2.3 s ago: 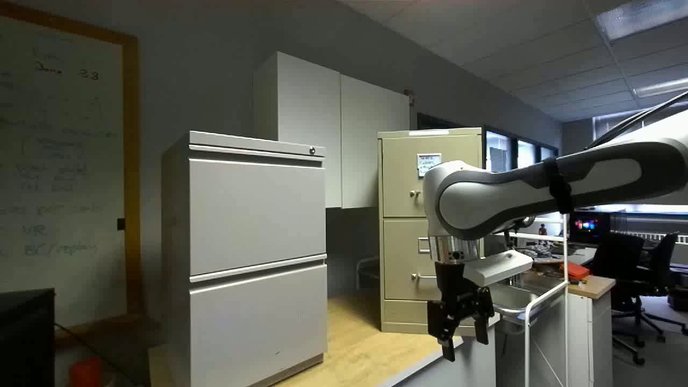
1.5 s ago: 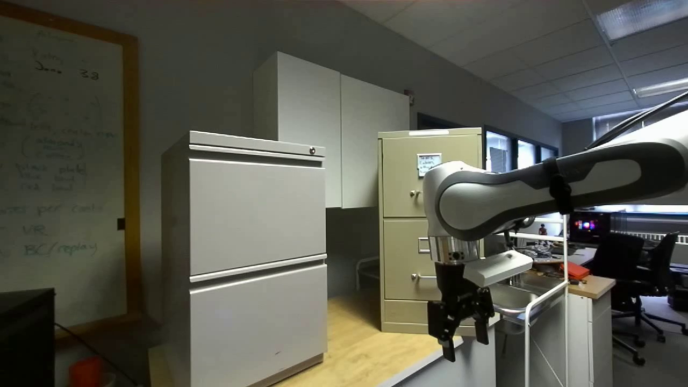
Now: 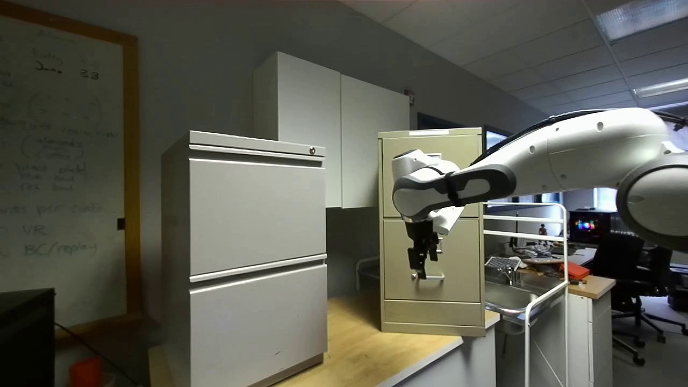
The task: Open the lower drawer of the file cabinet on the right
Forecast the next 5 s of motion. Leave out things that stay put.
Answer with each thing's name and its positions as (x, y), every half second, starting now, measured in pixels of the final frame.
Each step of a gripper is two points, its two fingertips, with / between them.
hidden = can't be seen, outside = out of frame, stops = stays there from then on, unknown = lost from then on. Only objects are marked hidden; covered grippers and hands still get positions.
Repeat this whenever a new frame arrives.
gripper: (435, 261)/(424, 277) (425, 256)/(419, 270) (430, 264)/(425, 276) (423, 267)/(414, 280) (427, 273)/(416, 287) (431, 278)/(418, 291) (431, 278)/(418, 291) (430, 278)/(421, 292) stops

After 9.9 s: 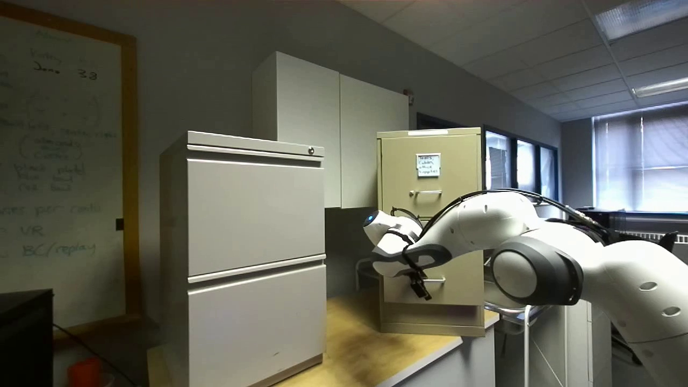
gripper: (426, 280)/(429, 298) (427, 282)/(428, 296) (428, 286)/(429, 293) (429, 286)/(429, 292) (430, 289)/(431, 293) (414, 338)/(414, 338) (405, 386)/outside (413, 316)/(413, 334) (429, 283)/(422, 303) (436, 273)/(426, 293) (437, 280)/(426, 300)

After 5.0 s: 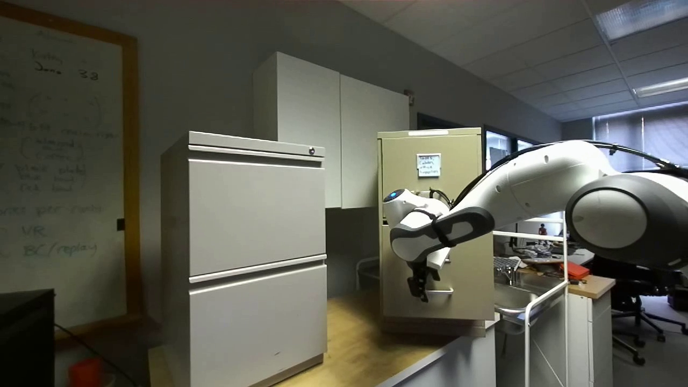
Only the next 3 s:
gripper: (437, 280)/(426, 300) (428, 290)/(416, 309) (429, 290)/(418, 309) (429, 291)/(421, 307) (430, 295)/(428, 304) (432, 299)/(431, 306) (434, 304)/(434, 309)

